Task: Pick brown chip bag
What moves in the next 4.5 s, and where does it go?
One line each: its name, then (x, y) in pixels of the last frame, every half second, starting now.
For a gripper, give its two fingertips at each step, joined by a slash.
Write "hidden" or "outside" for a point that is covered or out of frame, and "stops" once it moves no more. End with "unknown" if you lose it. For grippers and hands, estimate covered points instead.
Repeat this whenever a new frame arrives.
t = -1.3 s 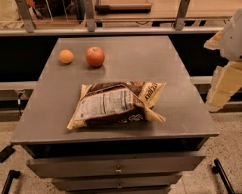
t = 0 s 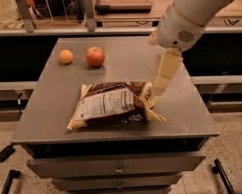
robot gripper: (157, 93)/(149, 42) (145, 100)/(138, 49) (132, 107)/(126, 57) (129, 121)/(126, 71) (127, 129)/(127, 84) (124, 123)/(126, 94) (123, 119)/(125, 100) (123, 116)/(125, 104) stops

